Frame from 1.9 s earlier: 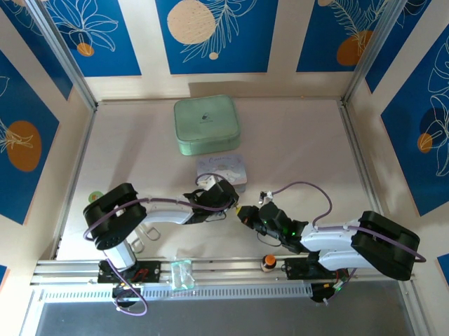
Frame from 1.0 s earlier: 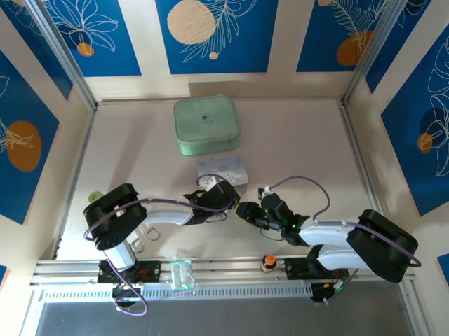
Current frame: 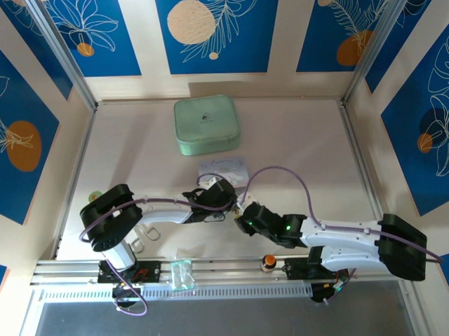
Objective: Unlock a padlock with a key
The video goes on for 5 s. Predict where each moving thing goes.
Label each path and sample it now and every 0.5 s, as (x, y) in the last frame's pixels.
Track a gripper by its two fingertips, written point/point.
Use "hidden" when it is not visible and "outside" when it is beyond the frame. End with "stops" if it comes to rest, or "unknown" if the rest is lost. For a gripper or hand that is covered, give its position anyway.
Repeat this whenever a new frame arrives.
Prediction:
left gripper: (234, 207)/(231, 209) (234, 204)/(231, 207) (231, 204)/(228, 207) (234, 205)/(232, 208) (235, 206)/(232, 209) (234, 207)/(232, 210) (233, 209)/(230, 212) (231, 211)/(227, 213) (229, 211)/(226, 213) (224, 208)/(220, 210) (219, 207)/(216, 208)
right gripper: (236, 211)/(234, 213) (237, 209)/(235, 211) (235, 209)/(233, 211) (239, 211)/(236, 216) (238, 213)/(236, 217) (238, 212)/(237, 216) (240, 209)/(240, 213) (239, 208)/(239, 213) (244, 207)/(244, 212) (249, 204)/(249, 210) (253, 202)/(253, 208)

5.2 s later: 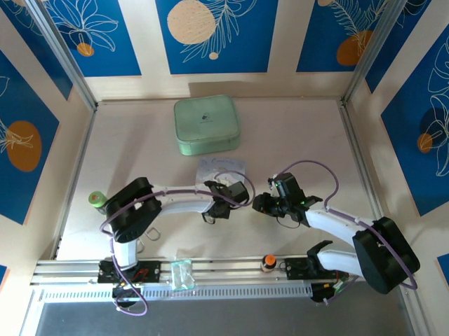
left gripper: (219, 209)/(215, 209) (218, 211)/(215, 213) (220, 213)/(218, 215) (221, 212)/(219, 219) (216, 196)/(214, 210) (203, 187)/(202, 202) (195, 187)/(196, 202) (193, 187)/(195, 202) (195, 178)/(199, 192) (198, 170)/(203, 183) (201, 167)/(205, 181)
right gripper: (253, 202)/(253, 208) (255, 202)/(255, 209) (259, 203)/(259, 211) (261, 202)/(262, 211) (252, 202)/(252, 213) (223, 201)/(223, 215) (210, 202)/(210, 215) (210, 206)/(210, 213) (210, 207)/(209, 211) stops

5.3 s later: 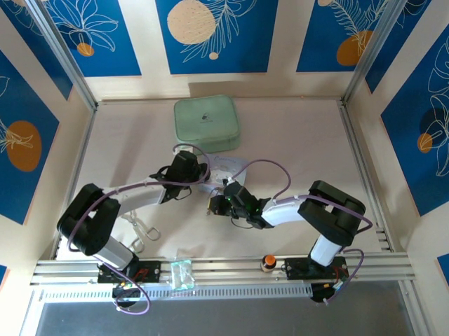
lavender cartoon tin box: (222, 176) (223, 175) (224, 174) (226, 172) (230, 170) (233, 169) (238, 169) (240, 168) (242, 167) stops
small brass padlock: (211, 202) (211, 201) (212, 200) (215, 199) (219, 197) (222, 194) (231, 195) (236, 194) (241, 192) (246, 190) (252, 187)
small silver key: (208, 213) (208, 212) (208, 211) (211, 209) (215, 207) (218, 204) (226, 205) (230, 203) (235, 201) (239, 198) (245, 194)
left gripper: (203, 165)/(206, 180) (203, 166)/(203, 182) (202, 168)/(201, 183) (206, 170)/(206, 185) (214, 170)/(215, 186) (221, 161)/(220, 177) (221, 164)/(221, 180) (222, 166)/(223, 182) (223, 167)/(226, 183) stops
right gripper: (210, 205)/(209, 209) (210, 204)/(209, 207) (210, 203)/(208, 206) (213, 201)/(211, 205) (217, 199)/(216, 203) (221, 197)/(220, 201) (228, 198)/(228, 202) (234, 196)/(234, 200) (239, 194)/(239, 197) (243, 191)/(244, 195) (249, 186)/(251, 190)

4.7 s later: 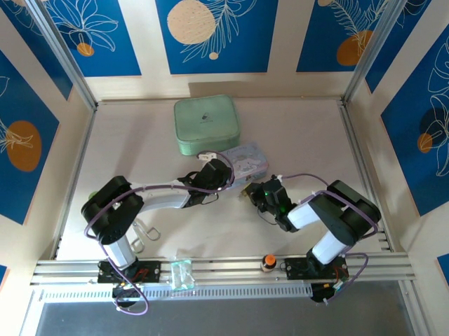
lavender cartoon tin box: (243, 166) (245, 167) (246, 167) (246, 168) (243, 167) (238, 166) (235, 166) (233, 166) stops
small brass padlock: (247, 189) (255, 186) (256, 186) (258, 187) (262, 188) (263, 192) (265, 195) (273, 198) (282, 201) (286, 203) (287, 203)
small silver key: (241, 197) (248, 192) (249, 191) (252, 190) (256, 192) (258, 198) (262, 203) (270, 206) (279, 208) (284, 209) (285, 209)
left gripper: (224, 168)/(227, 184) (224, 168)/(228, 184) (225, 168)/(229, 184) (225, 169)/(229, 184) (221, 167)/(224, 182) (215, 162)/(217, 178) (212, 162)/(213, 177) (206, 168)/(208, 183) (202, 171)/(204, 186) (198, 173)/(201, 187) (196, 175)/(198, 189)
right gripper: (245, 190)/(246, 193) (253, 184)/(254, 188) (254, 185)/(256, 189) (258, 185)/(259, 189) (261, 186)/(263, 190) (261, 191)/(263, 194) (262, 195)/(264, 198) (270, 198)/(273, 200) (279, 200)/(283, 202) (283, 199)/(296, 203) (286, 198)/(300, 202)

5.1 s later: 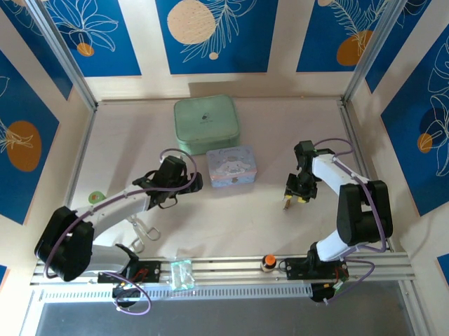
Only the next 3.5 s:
left gripper: (195, 175)/(197, 190) (194, 177)/(197, 192) (195, 178)/(198, 193) (196, 178)/(198, 193) (162, 174)/(182, 182) (122, 167)/(161, 166) (116, 166)/(151, 165) (121, 163)/(156, 165)
right gripper: (287, 198)/(301, 202) (286, 205)/(296, 207) (287, 207)/(296, 210) (288, 212)/(299, 216) (290, 193)/(312, 196) (295, 168)/(327, 171) (290, 167)/(323, 171) (285, 160)/(318, 165)

